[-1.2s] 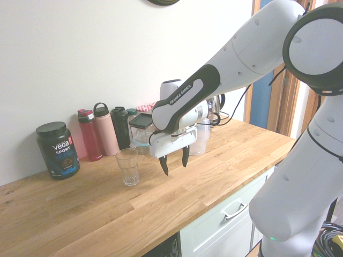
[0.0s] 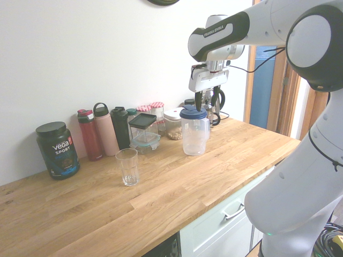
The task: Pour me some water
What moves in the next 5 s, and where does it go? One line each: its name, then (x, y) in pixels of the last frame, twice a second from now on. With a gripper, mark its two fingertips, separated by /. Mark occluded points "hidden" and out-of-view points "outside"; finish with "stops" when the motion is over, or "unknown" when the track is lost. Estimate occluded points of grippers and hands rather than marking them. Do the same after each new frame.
clear pitcher with blue lid: (195, 130) (195, 130) (195, 130) (195, 130) (195, 130) (195, 121) (186, 121) (174, 126) (163, 130) (158, 130) (153, 132)
robot gripper: (199, 111)/(213, 106) (203, 125)/(217, 118) (198, 129)/(210, 124) (199, 130)/(210, 125) (201, 131)/(209, 126) (204, 118)/(207, 116) (197, 113)/(199, 111) (186, 113)/(186, 111) (173, 114)/(173, 112) (162, 115)/(163, 113) (155, 117)/(156, 115)

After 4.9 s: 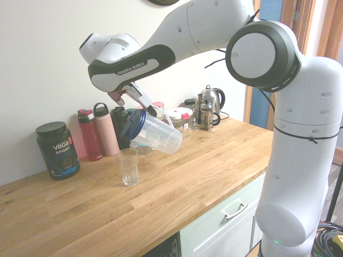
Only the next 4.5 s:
clear pitcher with blue lid: (153, 131) (153, 133) (157, 123) (170, 106) (188, 105) (194, 118) (199, 129) (199, 131) (196, 131) (193, 131)
robot gripper: (155, 116)/(156, 114) (155, 120)/(156, 117) (161, 109)/(162, 107) (178, 91)/(179, 89) (199, 92)/(200, 91) (205, 109)/(207, 107) (209, 125)/(216, 120) (208, 130)/(216, 124) (205, 131)/(213, 125) (203, 133)/(210, 126)

